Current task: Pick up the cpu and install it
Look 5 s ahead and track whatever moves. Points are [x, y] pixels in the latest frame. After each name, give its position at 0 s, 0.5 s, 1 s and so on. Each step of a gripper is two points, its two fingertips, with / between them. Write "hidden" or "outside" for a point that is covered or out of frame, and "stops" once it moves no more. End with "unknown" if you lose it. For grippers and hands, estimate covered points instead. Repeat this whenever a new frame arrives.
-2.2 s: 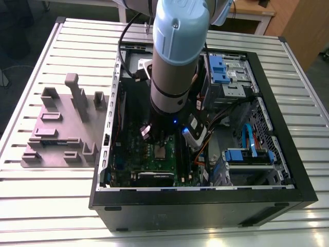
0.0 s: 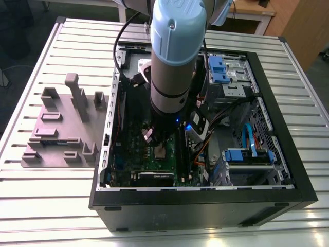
robot gripper: [162, 148]/[164, 146] [162, 148]/[164, 146] [162, 148]/[165, 147] [162, 147]/[165, 146] [163, 145]/[165, 144] [163, 144]/[165, 142] [163, 143]/[166, 141] [164, 142]/[166, 141] [165, 141]/[167, 139] [165, 139]/[168, 137] [166, 137]/[169, 136]

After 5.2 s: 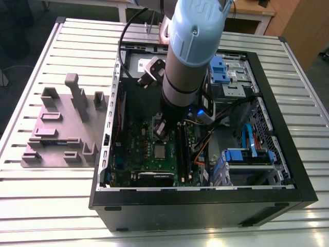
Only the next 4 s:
robot gripper: [167, 136]/[169, 135] [167, 135]/[170, 134] [168, 134]/[170, 132] [169, 133]/[171, 131] [169, 132]/[172, 130] [170, 130]/[172, 128] [170, 128]/[172, 127] stops

